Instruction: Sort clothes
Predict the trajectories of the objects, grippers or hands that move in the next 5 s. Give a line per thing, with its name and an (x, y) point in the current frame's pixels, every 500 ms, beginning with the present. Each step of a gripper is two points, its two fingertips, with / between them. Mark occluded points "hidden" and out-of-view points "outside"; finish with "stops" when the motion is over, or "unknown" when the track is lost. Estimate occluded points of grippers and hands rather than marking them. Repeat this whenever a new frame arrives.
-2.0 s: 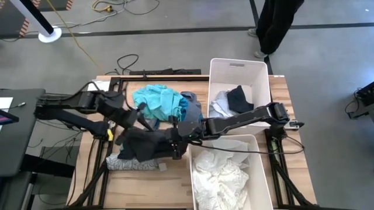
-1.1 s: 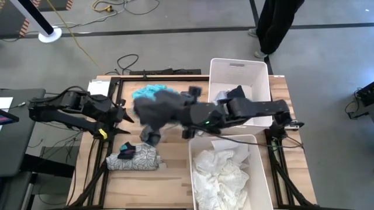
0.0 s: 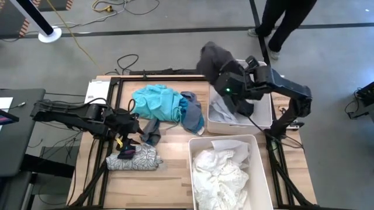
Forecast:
dark grey garment: (216, 64) (220, 84) (223, 101) (223, 109) stops
robot's right gripper: (227, 69)/(230, 67) (236, 80)/(238, 79) (225, 105)/(227, 103) (218, 116)/(219, 114) (218, 119)/(221, 113) (217, 119)/(221, 111) (220, 115)/(224, 108) (220, 111)/(220, 110) (216, 118)/(217, 118) (215, 115)/(216, 114) (213, 126)/(214, 119)

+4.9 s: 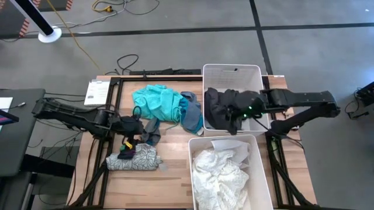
grey and teal socks: (150, 132) (150, 132) (151, 133) (161, 137) (171, 143) (172, 152) (175, 156) (176, 156) (186, 137) (198, 115) (209, 102)
robot's left gripper: (147, 133)/(145, 142) (149, 126)/(150, 135) (152, 128)/(152, 129) (164, 127)/(164, 128) (168, 141)/(168, 141) (166, 147)/(166, 148) (171, 153)/(171, 153) (170, 153)/(170, 153) (169, 144)/(168, 149) (163, 125)/(162, 133) (156, 127)/(156, 134)
robot's right gripper: (215, 120)/(217, 115) (209, 148)/(208, 136) (207, 175)/(203, 162) (202, 172)/(199, 159) (191, 161)/(189, 147) (182, 155)/(180, 141) (174, 155)/(172, 142) (174, 150)/(174, 149) (180, 137)/(180, 137) (198, 109)/(198, 109) (208, 95)/(208, 95)

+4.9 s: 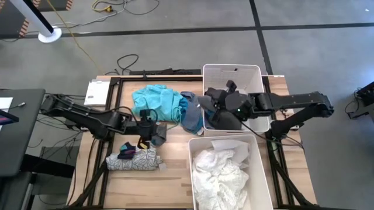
grey and teal socks: (207, 104) (216, 94) (232, 98) (236, 99) (238, 100) (239, 100) (241, 100) (243, 100) hidden (244, 100) (244, 100)
plain grey socks: (159, 134) (159, 134) (159, 134) (159, 134) (159, 134) (159, 134) (160, 133) (162, 133) (163, 132) stops
robot's left gripper: (158, 126)/(157, 133) (154, 130)/(154, 136) (158, 130)/(158, 137) (157, 131)/(158, 138) (157, 133)/(157, 140) (157, 133)/(157, 140) (157, 133)/(157, 140) (160, 130)/(160, 136) (163, 130)/(163, 130) (165, 127)/(165, 127) (162, 125)/(162, 125)
robot's right gripper: (206, 97)/(206, 97) (221, 85)/(221, 85) (235, 83)/(235, 83) (238, 86)/(238, 86) (242, 89)/(242, 89) (243, 90)/(246, 88) (238, 92)/(247, 86) (225, 98)/(233, 90) (216, 111)/(223, 103) (206, 126)/(210, 114) (191, 141)/(193, 128)

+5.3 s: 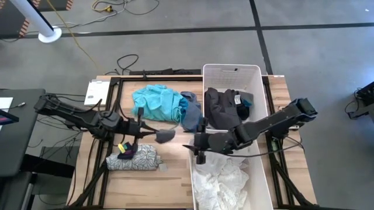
plain grey socks: (165, 136) (164, 140) (163, 145) (164, 145) (166, 144) (175, 137) (191, 128) (211, 124) (230, 121) (242, 120) (241, 122)
robot's left gripper: (159, 132)/(159, 132) (157, 137)/(157, 137) (158, 143)/(158, 143) (159, 144)/(159, 144) (159, 143)/(159, 145) (159, 141)/(157, 149) (154, 140)/(152, 147) (143, 144)/(142, 151) (132, 150)/(131, 156) (128, 152)/(127, 160) (130, 150)/(129, 159)
robot's right gripper: (184, 145)/(185, 132) (172, 149)/(173, 136) (167, 148)/(168, 135) (167, 145)/(168, 138) (168, 144)/(168, 144) (177, 138)/(177, 138) (196, 123)/(196, 123) (218, 106)/(218, 105) (232, 102)/(232, 102) (240, 104)/(240, 104) (242, 109)/(242, 109)

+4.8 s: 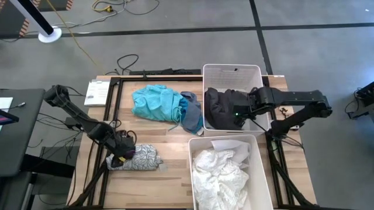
black socks with coloured patches: (126, 151) hidden hidden (138, 145) (144, 138) (153, 137) (161, 137) (165, 136) (168, 134) (172, 134) (184, 122)
robot's left gripper: (128, 150)/(127, 159) (130, 149)/(130, 157) (131, 148)/(131, 149) (138, 142)/(138, 142) (143, 136)/(143, 136) (150, 134)/(150, 134) (157, 134)/(157, 134) (161, 133)/(161, 134) (163, 131)/(163, 131) (167, 134)/(167, 135) (166, 130)/(165, 136)
robot's right gripper: (241, 108)/(241, 107) (243, 112)/(244, 111) (242, 115)/(246, 110) (239, 117)/(245, 108) (231, 110)/(238, 101) (211, 120)/(215, 108) (193, 141)/(194, 127) (179, 146)/(179, 132) (171, 146)/(171, 133) (170, 140)/(170, 132) (177, 131)/(177, 130)

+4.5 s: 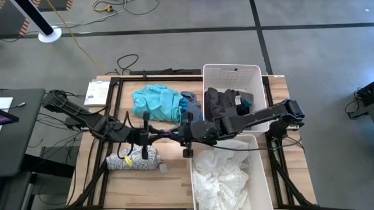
black socks with coloured patches: (172, 134) (184, 122) (197, 111) (210, 99) (219, 91) (227, 85) (232, 84) (234, 84) (235, 85) (232, 88) (232, 90)
robot's left gripper: (167, 134)/(167, 135) (166, 130)/(165, 136) (159, 126)/(159, 133) (155, 124)/(155, 132) (154, 117)/(154, 123) (156, 109)/(157, 116) (156, 106)/(157, 115) (160, 110)/(160, 120) (162, 111)/(163, 121) (165, 114)/(165, 117) (163, 115)/(163, 116)
robot's right gripper: (170, 140)/(170, 132) (177, 131)/(177, 130) (191, 116)/(191, 116) (207, 99)/(207, 99) (219, 80)/(219, 80) (231, 73)/(231, 73) (238, 79)/(238, 78) (237, 79)/(240, 77) (234, 83)/(242, 78) (228, 89)/(235, 83) (227, 90)/(234, 84)

